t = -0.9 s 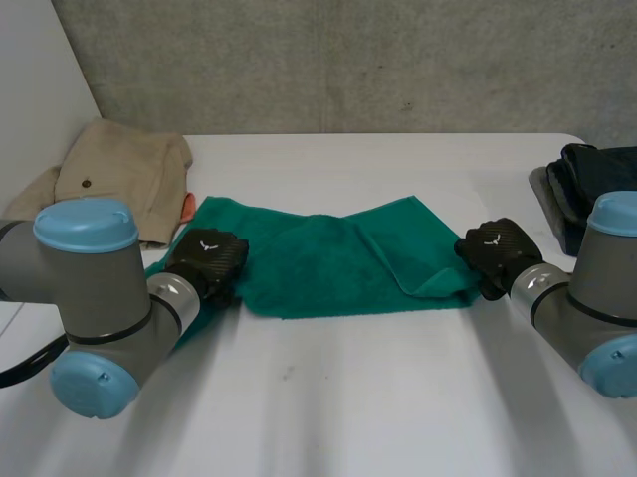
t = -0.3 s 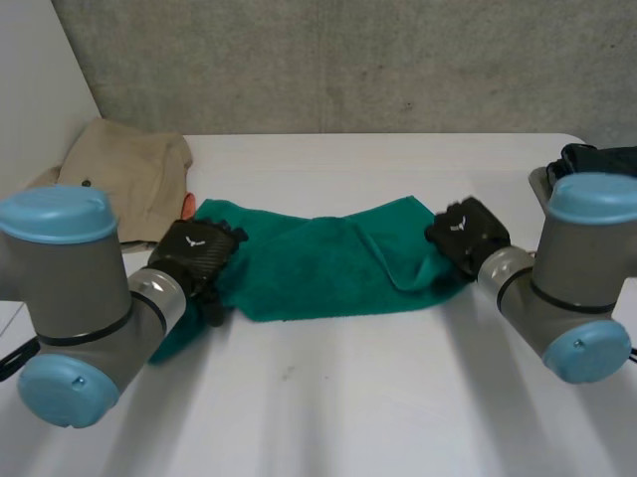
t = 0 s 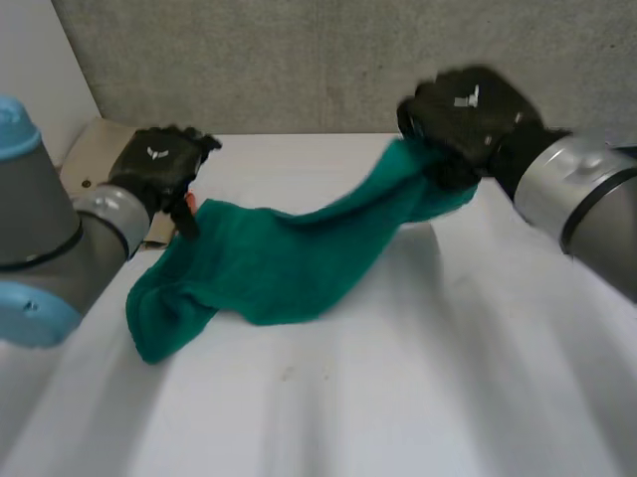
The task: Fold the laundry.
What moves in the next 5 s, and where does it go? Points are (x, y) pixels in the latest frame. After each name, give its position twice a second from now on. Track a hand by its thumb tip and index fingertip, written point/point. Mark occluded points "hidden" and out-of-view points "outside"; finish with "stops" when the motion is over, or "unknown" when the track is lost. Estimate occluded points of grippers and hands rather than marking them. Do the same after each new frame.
green towel: (289, 251) (351, 217) (338, 103) (333, 197) (331, 249) (334, 240) (354, 280) (360, 266) (363, 236) (365, 234) (366, 238)
left robot hand: (192, 236)/(219, 145) (276, 225)/(286, 198) (179, 90)/(187, 64) (185, 236)/(202, 185) (189, 317)/(210, 261) (192, 302)/(207, 270) (193, 250)/(208, 219) (197, 250)/(212, 215) (201, 266)/(216, 226) (197, 272)/(213, 233) (191, 275)/(207, 237)
right robot hand: (432, 173)/(410, 136) (461, 36)/(449, 14) (510, 72)/(507, 36) (503, 193)/(495, 165) (500, 267)/(489, 244) (504, 271)/(493, 247) (526, 261)/(507, 235) (526, 258)/(510, 231) (520, 257)/(509, 230) (505, 279)/(484, 245) (489, 307)/(454, 264)

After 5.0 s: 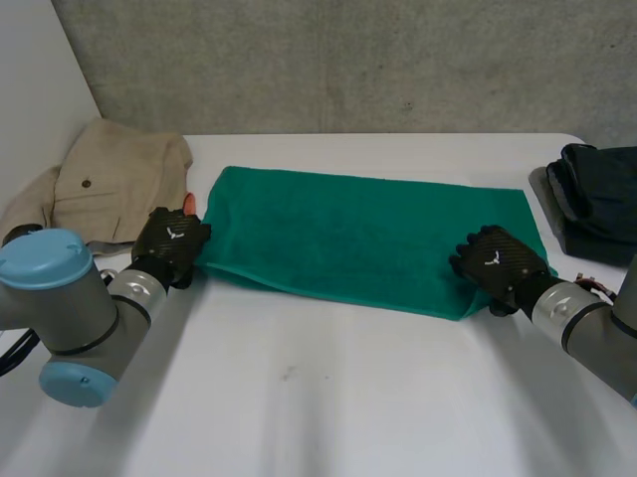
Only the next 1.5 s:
green towel: (366, 238) (366, 192) (366, 146) (365, 99)
left robot hand: (191, 275)/(207, 237) (177, 223)/(191, 186) (164, 171)/(176, 134) (150, 118)/(160, 82)
right robot hand: (489, 307)/(454, 264) (514, 243)/(488, 204) (539, 179)/(522, 143) (564, 115)/(556, 82)

